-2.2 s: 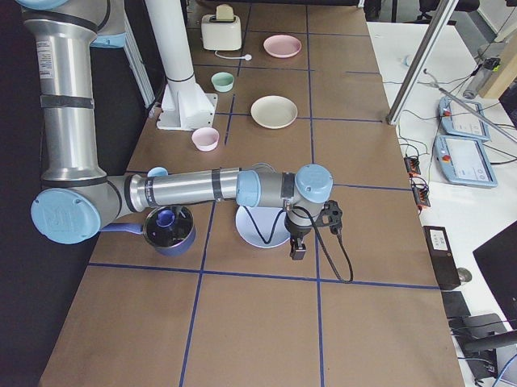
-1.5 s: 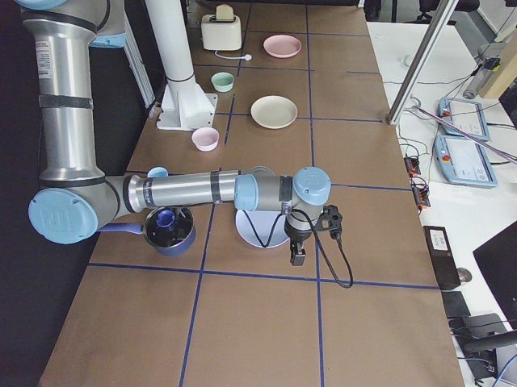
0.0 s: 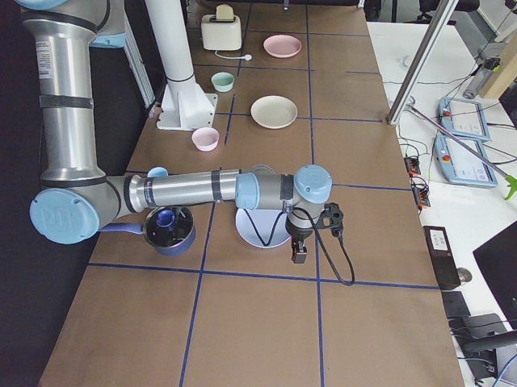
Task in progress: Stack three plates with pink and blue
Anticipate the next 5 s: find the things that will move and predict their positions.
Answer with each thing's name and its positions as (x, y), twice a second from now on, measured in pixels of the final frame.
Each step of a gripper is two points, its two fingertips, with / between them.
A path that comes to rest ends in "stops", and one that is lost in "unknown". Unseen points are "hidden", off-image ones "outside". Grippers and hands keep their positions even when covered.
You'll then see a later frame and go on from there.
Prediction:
pink plate: (282, 46) (282, 46) (282, 46) (290, 51) (298, 59) (289, 78) (280, 97) (274, 110) stops
light blue plate: (264, 223) (264, 223) (264, 223) (264, 223) (264, 223) (264, 223) (264, 223) (265, 223) (266, 221) (268, 218) (272, 212)
left gripper: (299, 263)/(300, 258) (299, 262)/(300, 258) (300, 262)/(300, 257) (301, 261)/(301, 256) (302, 259)/(301, 254) (302, 257)/(301, 252) (302, 255)/(301, 250) (296, 253)/(296, 248) (278, 253)/(278, 247) (271, 249)/(271, 244) (273, 244)/(273, 240)
right gripper: (286, 10)/(286, 7) (286, 23)/(286, 20) (286, 36)/(286, 33) (291, 43)/(291, 40) (298, 49)/(298, 45) (292, 63)/(293, 60) (287, 78)/(287, 75) (285, 85)/(285, 82) (292, 72)/(292, 68) (295, 66)/(295, 63) (295, 66)/(295, 63)

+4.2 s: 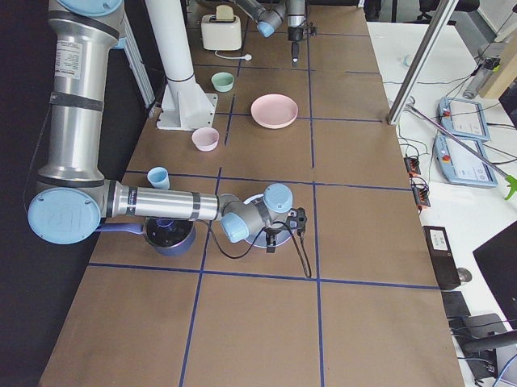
light blue plate: (267, 221) (270, 216) (273, 210) (273, 183) (272, 148) (272, 114) (272, 104) (273, 107) stops
left gripper: (271, 252)/(271, 247) (272, 247)/(272, 242) (274, 242)/(274, 238) (272, 211)/(272, 208) (270, 172)/(270, 169) (267, 133)/(267, 130) (273, 128)/(273, 125) (282, 140)/(283, 137) (290, 159)/(291, 155) (293, 218)/(294, 213) (295, 266)/(295, 261)
right gripper: (295, 66)/(295, 63) (295, 66)/(295, 63) (295, 66)/(295, 63) (295, 66)/(295, 62) (296, 65)/(296, 62) (296, 65)/(296, 61) (298, 61)/(298, 58) (301, 57)/(301, 54) (303, 53)/(303, 50) outside outside

